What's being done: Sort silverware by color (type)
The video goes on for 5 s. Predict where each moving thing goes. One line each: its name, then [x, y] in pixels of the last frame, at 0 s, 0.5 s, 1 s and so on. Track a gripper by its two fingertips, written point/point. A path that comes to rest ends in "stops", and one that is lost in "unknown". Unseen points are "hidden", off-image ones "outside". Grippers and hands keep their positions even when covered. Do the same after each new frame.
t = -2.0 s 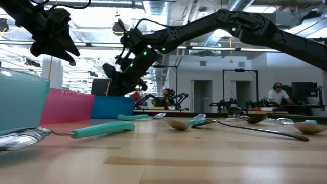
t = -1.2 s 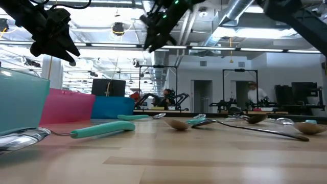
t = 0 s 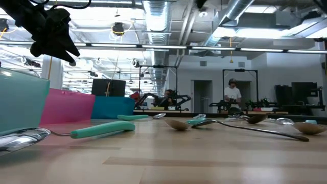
robot's right gripper: [191, 2]/[199, 12] [277, 40]/[282, 41] outside outside outside outside outside outside outside outside [287, 87]/[289, 87]

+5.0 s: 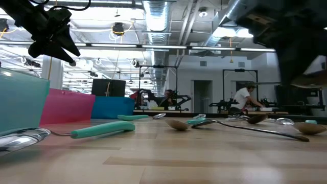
copper spoon: [299, 81] [229, 84] [174, 86] [117, 83] [86, 75] [62, 66] [45, 62] [50, 77] [54, 86] hidden hidden
pink plastic bin: [62, 106] [62, 106] [62, 106] [62, 106] [62, 106] [62, 106] [62, 106] [62, 106] [62, 106] [61, 105] [53, 96]
robot's right gripper: [287, 87]/[289, 87] [218, 89]/[219, 90] [163, 88]/[164, 88] [106, 82]/[107, 83] [67, 74]/[68, 75] [47, 70]/[48, 71] [48, 55]/[49, 56] [52, 74]/[53, 75] [58, 81]/[59, 81] [59, 89]/[59, 90] [55, 96]/[57, 98]

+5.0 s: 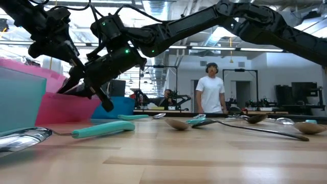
pink plastic bin: [53, 96] [51, 94] [51, 91] [56, 100] [59, 106] stops
robot's right gripper: [55, 96]/[57, 98] [54, 97]/[56, 99] [51, 94]/[58, 101] [50, 86]/[58, 95] [61, 67]/[69, 76] [157, 55]/[165, 58] [209, 67]/[218, 66] [251, 84]/[256, 82] [208, 77]/[212, 78] [203, 103]/[195, 102] [191, 109]/[182, 106]

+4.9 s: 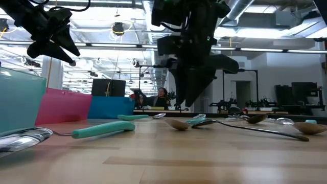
teal-handled spoon: [186, 123] [186, 123] [188, 123] [189, 122] [174, 116] [149, 100] [124, 75] [95, 48] hidden hidden hidden
long dark metal spoon: [248, 129] [248, 129] [261, 130] stops
robot's right gripper: [188, 107]/[180, 105] [197, 114]/[184, 111] [204, 135]/[191, 132] [200, 135]/[197, 134] [193, 128]/[190, 127] [154, 105]/[154, 105] [126, 81]/[127, 82] [87, 45]/[90, 49] outside/[64, 2] outside outside

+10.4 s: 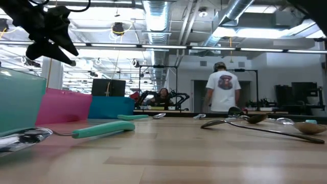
silver spoon: [200, 117] [200, 117] [200, 117] [200, 117] [200, 117] [200, 117] [200, 117] [198, 117] [193, 115] [177, 105] [159, 97]
robot's right gripper: outside [170, 16]/[176, 19] [189, 58]/[198, 57] [195, 94]/[206, 92] [192, 108]/[203, 108] [192, 116]/[204, 117] [195, 118]/[203, 119] [197, 119]/[200, 119] [196, 118]/[198, 118] [177, 106]/[179, 106] [150, 93]/[152, 94]

